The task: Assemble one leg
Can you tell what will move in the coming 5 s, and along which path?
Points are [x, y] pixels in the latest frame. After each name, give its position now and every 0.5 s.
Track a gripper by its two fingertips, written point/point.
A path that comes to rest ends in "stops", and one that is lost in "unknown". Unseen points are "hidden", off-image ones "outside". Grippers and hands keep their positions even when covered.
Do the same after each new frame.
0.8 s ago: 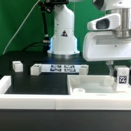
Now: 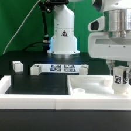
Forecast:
gripper: [117, 76]/[126, 78] [121, 76]/[125, 78] [118, 75]/[126, 79] [113, 75]/outside [111, 74]/outside [111, 74]/outside [118, 74]/[129, 74] [117, 74]/[129, 75] [118, 73]/[126, 76] [120, 73]/[123, 76] [122, 73]/[121, 76]

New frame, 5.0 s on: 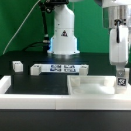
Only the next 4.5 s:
gripper: [122, 73]/[121, 76] [122, 72]/[123, 77] [117, 71]/[130, 77] [114, 72]/outside [110, 74]/outside [114, 74]/[130, 75] [116, 74]/[127, 75] [117, 74]/[125, 76] [121, 73]/[122, 76] [119, 73]/[117, 76]

